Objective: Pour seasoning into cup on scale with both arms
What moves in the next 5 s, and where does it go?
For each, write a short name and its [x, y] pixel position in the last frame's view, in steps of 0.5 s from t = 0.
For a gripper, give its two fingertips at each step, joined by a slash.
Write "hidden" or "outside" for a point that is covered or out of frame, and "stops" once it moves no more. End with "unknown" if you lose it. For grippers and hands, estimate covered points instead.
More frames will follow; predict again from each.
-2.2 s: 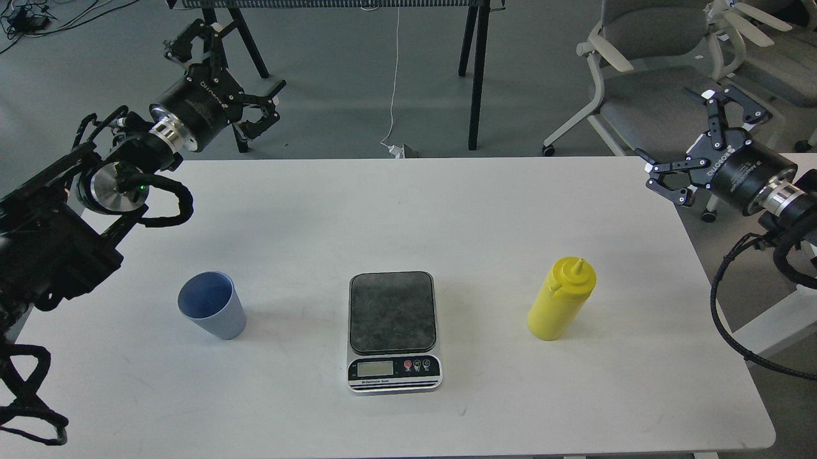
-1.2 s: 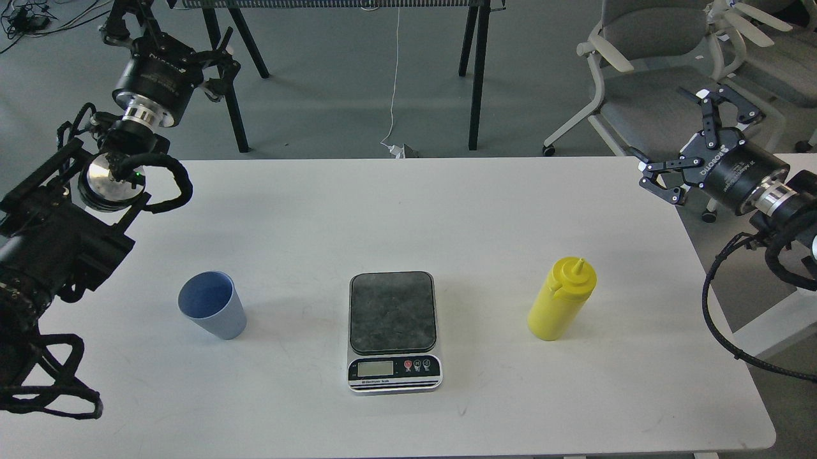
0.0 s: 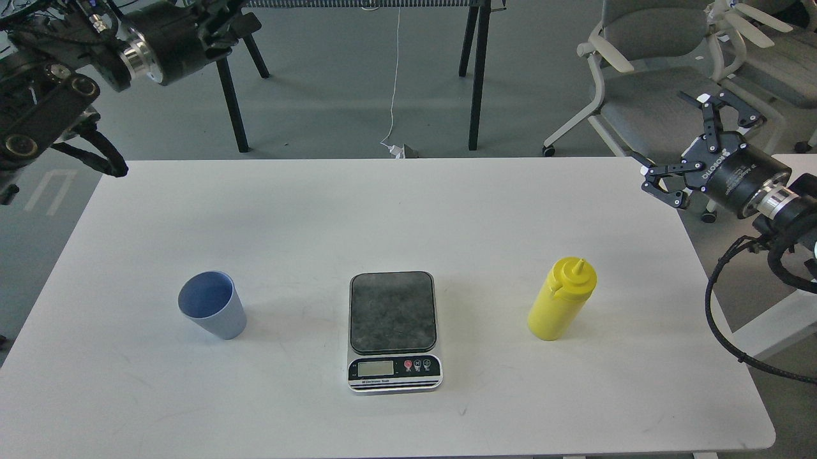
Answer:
robot's left gripper: outside/[261, 25] [304, 44]/[267, 30] [281, 162]/[252, 126] [234, 217]/[212, 175] [221, 268]/[206, 225] [209, 279]/[198, 245] [204, 296]/[196, 266] [206, 296]/[198, 266] [220, 299]/[214, 269] [219, 299]/[217, 287] [218, 288]/[218, 288]
robot's right gripper: [677, 99]/[633, 153] [672, 104]/[629, 157] [675, 112]/[633, 164] [673, 120]/[632, 172] [673, 123]/[632, 174] [673, 128]/[632, 180] [674, 131]/[633, 181] [673, 136]/[633, 186] [674, 139]/[633, 190] [673, 147]/[633, 197] [675, 150]/[635, 199]

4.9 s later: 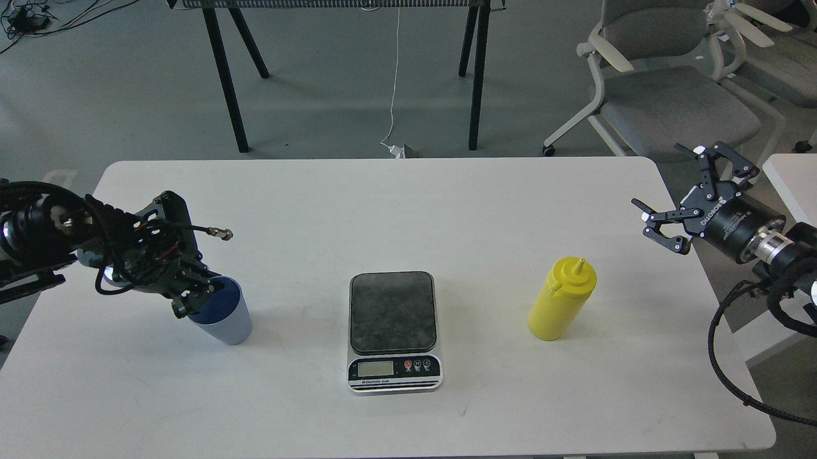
blue plastic cup: [220, 310] [222, 294] [239, 245] [317, 237] [337, 256] [358, 275] [379, 292] [387, 302] [385, 297] [387, 290] [389, 287]
robot's left gripper: [218, 291]/[218, 290] [216, 282]/[216, 282] [233, 229]/[233, 229] [322, 222]/[322, 222] [349, 259]/[349, 259] [360, 254]/[360, 254] [381, 272]/[381, 272] [391, 287]/[392, 281] [391, 296]/[394, 271] [397, 291]/[397, 259] [428, 267]/[418, 219]
robot's right gripper: [674, 150]/[635, 200] [675, 149]/[635, 198] [671, 149]/[631, 199] [670, 153]/[630, 201] [673, 154]/[633, 202] [672, 158]/[632, 206] [670, 162]/[631, 210] stops

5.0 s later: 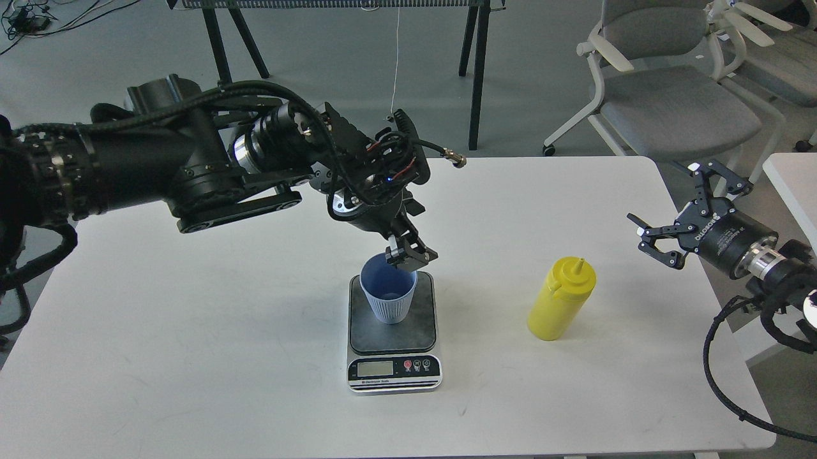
robot's left gripper: [428, 265]/[418, 217] [479, 126]/[443, 103] [379, 8]/[346, 21] [362, 57]/[333, 70] [357, 94]/[329, 107] [356, 94]/[329, 108] [351, 103]/[325, 118] [349, 109]/[323, 125] [348, 119]/[322, 135] [346, 129]/[321, 144] [344, 138]/[319, 153]
robot's right gripper: [670, 167]/[630, 215] [676, 139]/[640, 193] outside outside [774, 262]/[720, 260] [657, 314]/[610, 322] [618, 312]/[573, 322] [588, 319]/[544, 331] [582, 304]/[538, 315] [580, 286]/[537, 297] [555, 271]/[551, 272]

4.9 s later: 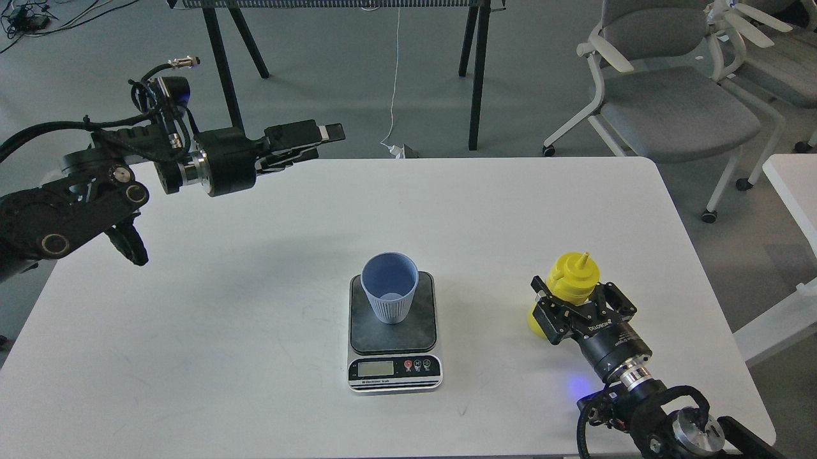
yellow squeeze bottle: [563, 295] [566, 286] [654, 138] [595, 47] [472, 97] [400, 153] [395, 164] [388, 176] [469, 48] [619, 1] [632, 129]
robot's left gripper: [344, 136]/[319, 151] [343, 141]/[318, 156] [340, 139]/[315, 154] [339, 141]/[315, 156] [339, 134]/[315, 150] [329, 119]/[307, 137] [326, 123]/[303, 141] [322, 126]/[300, 144] [320, 125]/[298, 143] [307, 124]/[284, 142] [307, 130]/[284, 147]
robot's right gripper: [558, 272]/[548, 274] [552, 264]/[552, 264] [661, 82]/[660, 83] [564, 37]/[564, 39] [436, 116]/[437, 117] [380, 171]/[381, 172] [380, 179]/[381, 180] [372, 193]/[373, 193] [432, 54]/[432, 56] outside [642, 85]/[641, 85]

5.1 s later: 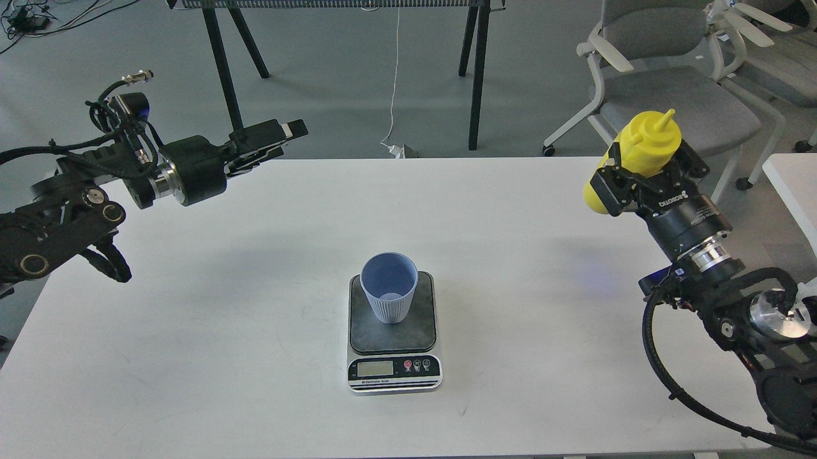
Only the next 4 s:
yellow squeeze bottle: [633, 161] [586, 235] [550, 281] [541, 295] [543, 298] stops
robot's left gripper: [307, 131]/[284, 148] [307, 135]/[284, 152] [307, 140]/[284, 157] [307, 142]/[284, 159] [309, 147]/[286, 164] [309, 148]/[286, 165] [308, 148]/[285, 165] [309, 147]/[286, 164] [311, 110]/[292, 132]
robot's right gripper: [619, 135]/[618, 136] [557, 242]/[556, 243] [532, 264]/[527, 266] [540, 267]/[514, 280] [556, 270]/[512, 292] [579, 283]/[533, 308] [602, 327]/[556, 354] [736, 298]/[675, 325] [775, 108]/[703, 150]

